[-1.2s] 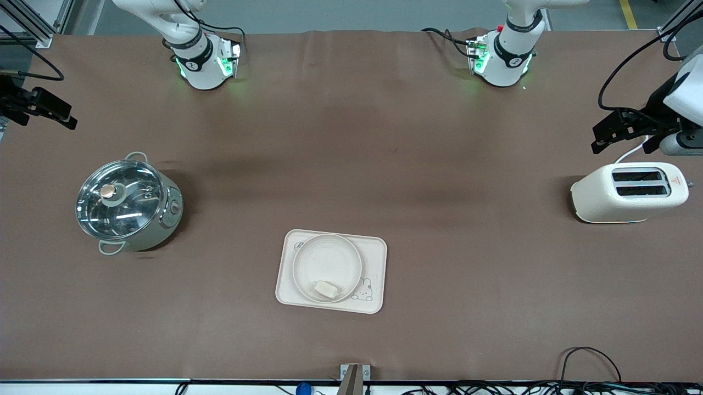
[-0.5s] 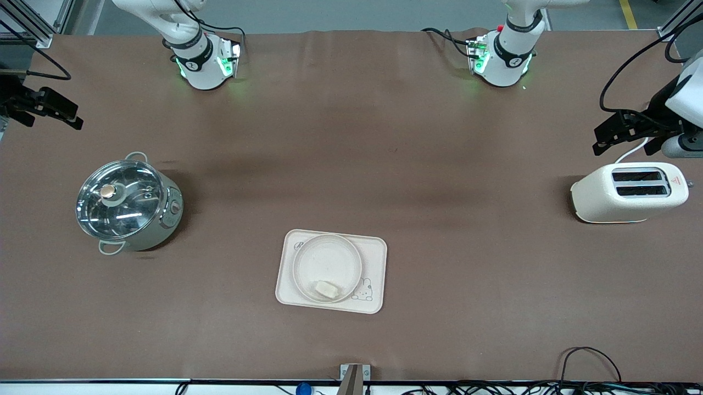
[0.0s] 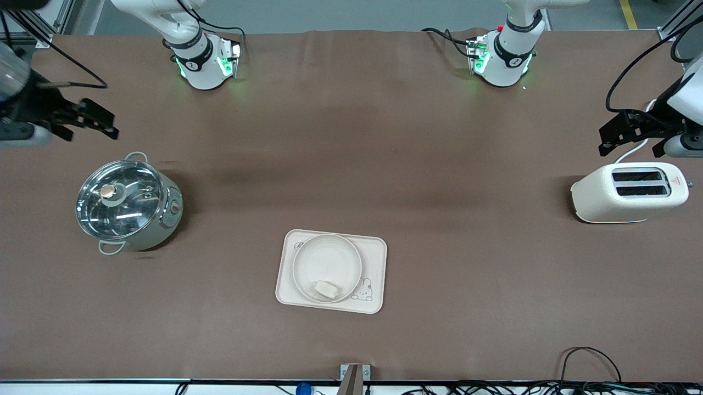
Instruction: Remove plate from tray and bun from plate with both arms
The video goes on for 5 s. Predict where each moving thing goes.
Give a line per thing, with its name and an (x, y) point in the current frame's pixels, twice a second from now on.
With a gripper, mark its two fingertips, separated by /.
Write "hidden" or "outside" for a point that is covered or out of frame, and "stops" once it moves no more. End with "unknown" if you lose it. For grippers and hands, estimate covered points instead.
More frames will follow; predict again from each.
round cream plate: (327, 267) (327, 267) (327, 267) (327, 267) (327, 267) (325, 267) (316, 257) (327, 214) (339, 187) (347, 181) (348, 180)
small pale bun: (326, 290) (326, 290) (326, 290) (326, 290) (326, 290) (324, 290) (315, 281) (324, 236) (343, 206) (349, 200) (350, 199)
robot's left gripper: (603, 152)/(652, 153) (601, 155)/(650, 155) (601, 155)/(650, 155) (601, 155)/(650, 155) (601, 155)/(649, 155) (601, 155)/(649, 155) (601, 156)/(649, 155) (601, 156)/(649, 155) (599, 152)/(647, 152) (561, 152)/(604, 148) (404, 187)/(439, 176)
robot's right gripper: (73, 137)/(115, 135) (171, 201)/(204, 196) (252, 241)/(280, 244) (281, 261)/(305, 265) (294, 270)/(312, 273) (294, 275)/(297, 275) (277, 261)/(278, 261) (294, 214)/(296, 214) (308, 186)/(310, 186) (317, 181)/(318, 181) (311, 182)/(324, 181)

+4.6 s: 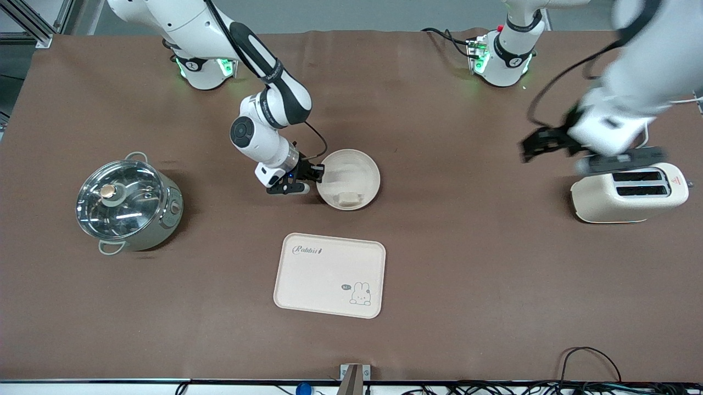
small pale bun: (350, 199) (350, 199) hidden hidden hidden hidden hidden (468, 246) (467, 245) (458, 244) (449, 244)
robot's left gripper: (523, 159)/(564, 153) (389, 197)/(422, 186) (343, 204)/(371, 196) (328, 202)/(354, 193) (336, 205)/(350, 199) (347, 201)/(351, 199) (427, 228)/(431, 228) (470, 245)/(478, 246) (458, 245)/(486, 246) (494, 246)/(529, 246) (533, 205)/(576, 206)
robot's right gripper: (318, 180)/(319, 180) (309, 182)/(326, 181) (286, 178)/(310, 178) (194, 178)/(220, 179) (84, 168)/(119, 167) (15, 144)/(61, 143) (7, 144)/(55, 142) stops

